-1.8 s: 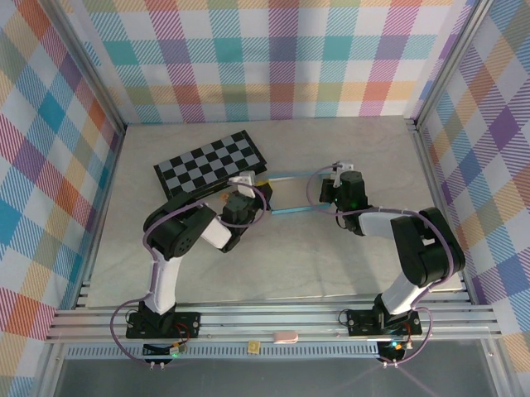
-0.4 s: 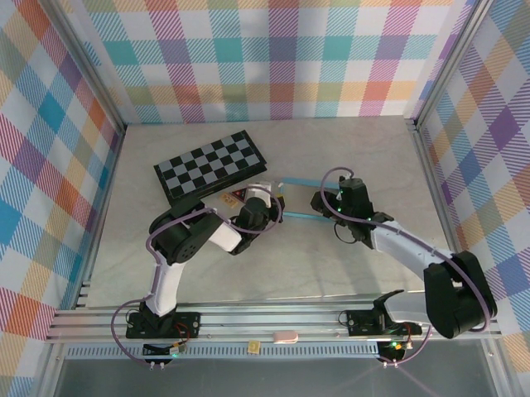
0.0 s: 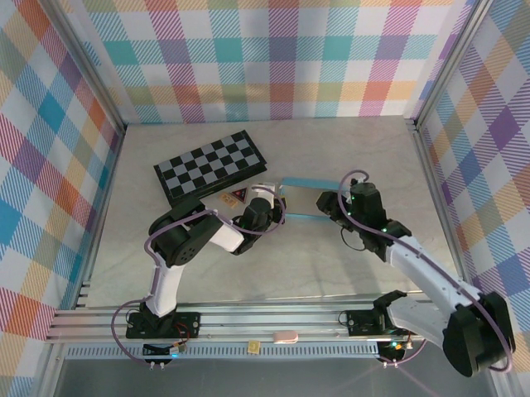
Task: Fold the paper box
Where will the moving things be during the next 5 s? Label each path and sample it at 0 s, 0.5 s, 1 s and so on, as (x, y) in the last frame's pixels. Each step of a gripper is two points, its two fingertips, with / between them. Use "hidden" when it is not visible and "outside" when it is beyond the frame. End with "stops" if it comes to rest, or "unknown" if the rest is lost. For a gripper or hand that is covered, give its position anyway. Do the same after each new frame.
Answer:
robot's left gripper: (283, 198)/(283, 198) (282, 194)/(290, 195) (273, 159)/(282, 155) (273, 181)/(282, 175) (281, 182)/(289, 177) (285, 188)/(288, 186) (286, 193)/(288, 192) (283, 203)/(287, 202) (276, 207)/(284, 204) (280, 209)/(286, 207) (276, 208)/(285, 206)
robot's right gripper: (320, 199)/(331, 207) (339, 162)/(346, 176) (356, 162)/(365, 175) (341, 175)/(351, 186) (338, 186)/(347, 196) (337, 196)/(343, 202) (338, 199)/(342, 203) (337, 205)/(341, 208) (338, 207)/(343, 210) (341, 209)/(350, 214) (341, 216)/(347, 219)

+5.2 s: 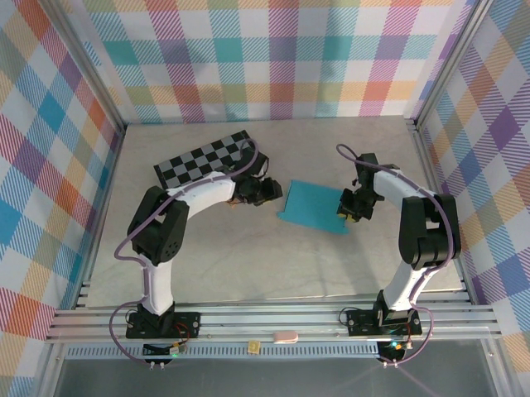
light blue paper box: (316, 207) (312, 203) (311, 203) (310, 203) (308, 203) (307, 202) (305, 200) (304, 194) (303, 192) (302, 198) (303, 199)
robot's left gripper: (271, 199)/(279, 196) (277, 198)/(285, 194) (282, 198)/(287, 196) (282, 198)/(284, 197) (281, 199)/(281, 199) (276, 200)/(276, 200) (276, 199)/(276, 199) (258, 188)/(266, 186) (273, 190)/(281, 201) (273, 197)/(278, 211) (277, 199)/(282, 213)
robot's right gripper: (342, 216)/(346, 218) (339, 213)/(342, 215) (337, 212)/(339, 213) (335, 212)/(338, 213) (336, 196)/(347, 204) (330, 193)/(340, 202) (320, 201)/(328, 211) (318, 194)/(322, 202) (319, 191)/(322, 199) (320, 196)/(322, 203) (320, 195)/(323, 203)

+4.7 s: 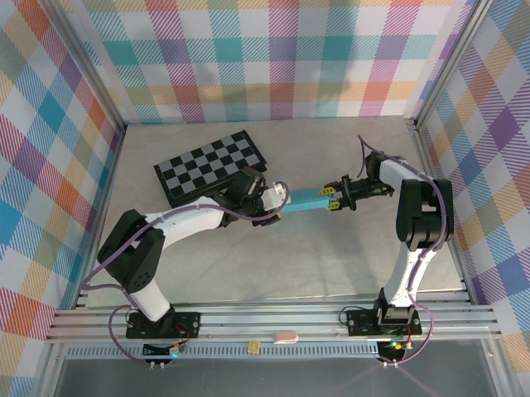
light blue paper box: (301, 201) (303, 198) (303, 199) (292, 210) (281, 219) stops
robot's left gripper: (274, 200)/(278, 214) (280, 199)/(283, 210) (281, 199)/(283, 207) (270, 211)/(273, 219) (258, 217)/(261, 226) stops
robot's right gripper: (320, 196)/(322, 204) (321, 194)/(323, 202) (324, 187)/(329, 204) (353, 171)/(363, 180) (315, 192)/(327, 191) (314, 197)/(323, 194) (315, 196)/(321, 194) (314, 197)/(318, 195) (312, 193)/(318, 191) (310, 193)/(317, 189) (307, 195)/(311, 193)

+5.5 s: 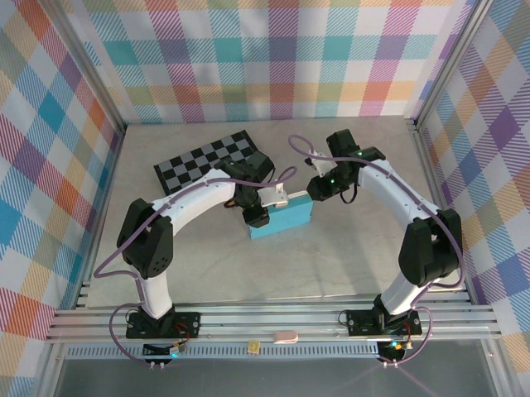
robot's left gripper: (260, 214)/(263, 223) (261, 214)/(263, 222) (264, 210)/(267, 218) (264, 210)/(269, 218) (260, 198)/(271, 208) (248, 183)/(263, 191) (233, 179)/(244, 181) (230, 202)/(240, 206) (234, 207)/(241, 210) (237, 209)/(239, 209) (240, 209)/(240, 209)

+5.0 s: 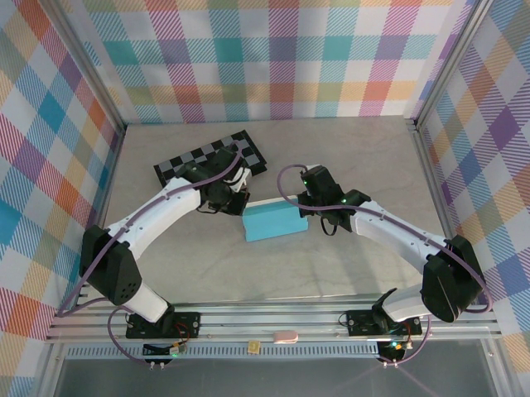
light blue paper box: (275, 218) (275, 218) (276, 218) (276, 218) (277, 218) (278, 220) (280, 222) (282, 223) stops
robot's left gripper: (240, 209)/(240, 209) (242, 205)/(242, 205) (242, 206)/(242, 206) (242, 207)/(242, 207) (243, 205)/(243, 205) (243, 209)/(243, 209) (245, 213)/(245, 213) (249, 213)/(249, 213) stops
robot's right gripper: (306, 199)/(306, 199) (307, 199)/(307, 199) (307, 199)/(307, 199) (307, 199)/(307, 199) (308, 199)/(308, 199) (308, 200)/(308, 200) (310, 204)/(312, 204) (306, 212)/(321, 215) (320, 193)/(329, 211) (317, 200)/(320, 218) (316, 204)/(317, 215)

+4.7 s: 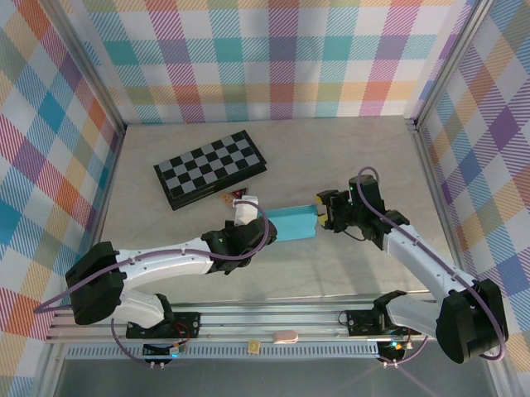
robot's left gripper: (249, 216)/(249, 216) (249, 216)/(249, 216) (239, 218)/(254, 219) (239, 217)/(258, 216) (236, 213)/(245, 204) (244, 220)/(251, 213) (246, 221)/(250, 215) (245, 221)/(250, 215) (245, 221)/(249, 216) stops

